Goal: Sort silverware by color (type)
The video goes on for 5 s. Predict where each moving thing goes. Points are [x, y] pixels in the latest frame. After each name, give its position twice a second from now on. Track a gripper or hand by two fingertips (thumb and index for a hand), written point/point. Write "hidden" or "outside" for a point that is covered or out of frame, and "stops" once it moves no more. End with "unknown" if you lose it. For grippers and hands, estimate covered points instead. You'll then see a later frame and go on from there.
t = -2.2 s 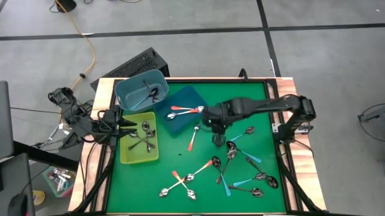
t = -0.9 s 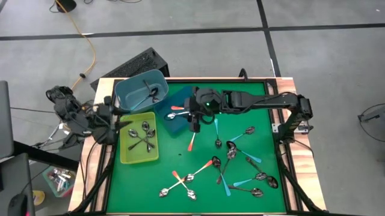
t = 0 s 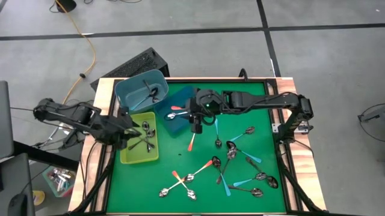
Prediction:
robot's left gripper: [140, 127]/[140, 135] [145, 129]/[145, 137] [147, 130]/[147, 138] [148, 136]/[148, 143] [147, 139]/[148, 147] [148, 141]/[149, 148] [148, 139]/[149, 146] [149, 142]/[149, 145] [149, 142]/[149, 142] [150, 142]/[150, 142] [152, 129]/[152, 135]
robot's right gripper: [181, 117]/[182, 108] [185, 120]/[186, 111] [185, 121]/[186, 112] [192, 127]/[193, 118] [193, 130]/[194, 121] [193, 130]/[193, 121] [193, 130]/[193, 121] [193, 130]/[193, 121] [193, 130]/[193, 121] [193, 130]/[193, 121] [174, 125]/[174, 116]

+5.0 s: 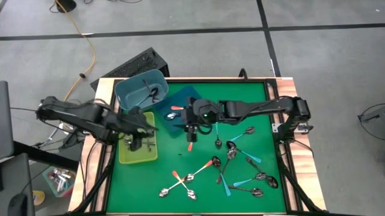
robot's left gripper: [152, 129]/[152, 135] [134, 107]/[134, 114] [129, 107]/[130, 113] [142, 120]/[144, 127] [143, 134]/[147, 144] [140, 137]/[144, 146] [144, 137]/[147, 146] [144, 139]/[146, 148] [145, 143]/[145, 145] [146, 144]/[146, 144] [145, 141]/[145, 141]
robot's right gripper: [174, 125]/[174, 116] [150, 129]/[150, 120] [146, 139]/[146, 130] [187, 123]/[186, 115] [204, 118]/[203, 108] [210, 114]/[210, 105] [210, 114]/[210, 105] [210, 114]/[210, 105] [210, 117]/[209, 108] [212, 123]/[210, 113] [212, 123]/[211, 114]

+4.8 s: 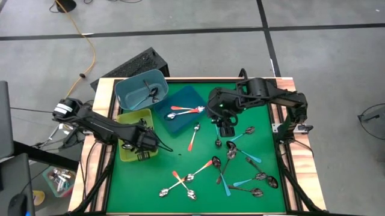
robot's left gripper: [145, 142]/[145, 142] [147, 139]/[147, 139] [146, 124]/[146, 124] [135, 88]/[135, 88] [115, 78]/[115, 78] [128, 89]/[128, 89] [147, 112]/[147, 112] [136, 119]/[136, 119] [140, 129]/[140, 129] [140, 133]/[140, 133] [142, 134]/[146, 134]
robot's right gripper: [212, 123]/[211, 114] [212, 123]/[210, 114] [206, 115]/[204, 105] [197, 87]/[195, 79] [184, 76]/[183, 68] [180, 81]/[178, 72] [181, 96]/[179, 88] [185, 107]/[182, 99] stops

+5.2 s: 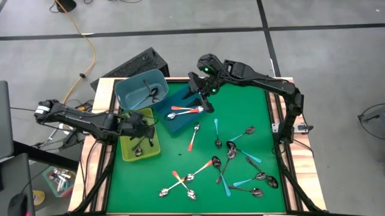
robot's left gripper: [149, 128]/[152, 129] [151, 94]/[155, 95] [142, 82]/[148, 83] [146, 88]/[153, 89] [147, 90]/[154, 90] [148, 89]/[151, 89] [151, 90]/[151, 90] [151, 88]/[151, 88] [149, 86]/[154, 86] [151, 88]/[157, 88] [153, 84]/[158, 88]
robot's right gripper: [186, 107]/[183, 99] [187, 108]/[184, 100] [188, 109]/[185, 101] [189, 109]/[185, 102] [189, 110]/[185, 102] [190, 110]/[186, 103] [190, 115]/[187, 107] stops

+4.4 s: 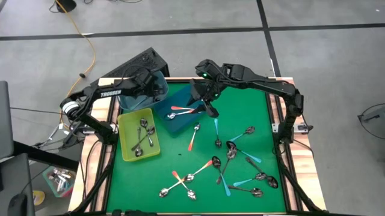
dark metal spoon: [151, 92] [151, 92] [151, 92] [151, 92] [152, 92] hidden hidden hidden hidden [152, 70] [148, 82]
human hand: outside outside [122, 215]/[121, 204] [123, 215]/[123, 202] [123, 214]/[127, 199] [124, 214]/[127, 200] [125, 214]/[127, 202] outside outside outside outside
robot's left gripper: [151, 88]/[157, 88] [152, 86]/[158, 89] [152, 82]/[152, 89] [151, 81]/[149, 87] [150, 85]/[147, 91] [149, 85]/[147, 88] [149, 87]/[149, 87] [148, 78]/[148, 78] [153, 64]/[153, 64] [150, 73]/[150, 73] [153, 86]/[153, 86]
robot's right gripper: [191, 114]/[187, 107] [192, 115]/[188, 107] [192, 115]/[188, 107] [192, 115]/[188, 107] [192, 113]/[189, 106] [192, 112]/[189, 105] [192, 111]/[189, 104] [191, 110]/[188, 103] [180, 101]/[177, 93] [169, 96]/[166, 85] [155, 98]/[153, 88]

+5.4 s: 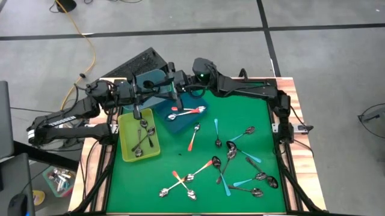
dark metal spoon: [153, 91] [157, 91] [161, 88] [163, 87] [146, 110] [137, 124] [140, 130] [142, 137] [140, 139] [142, 139] [141, 143]
robot's left gripper: [156, 92]/[156, 92] [160, 94]/[160, 94] [160, 94]/[160, 95] [152, 87]/[153, 92] [129, 75]/[132, 80] [124, 75]/[127, 79] stops
robot's right gripper: [154, 96]/[152, 86] [152, 96]/[151, 91] [152, 92]/[152, 92] [163, 91]/[163, 91] [144, 111]/[144, 111] [135, 126]/[135, 126] [139, 132]/[139, 132] [141, 139]/[141, 139] stops

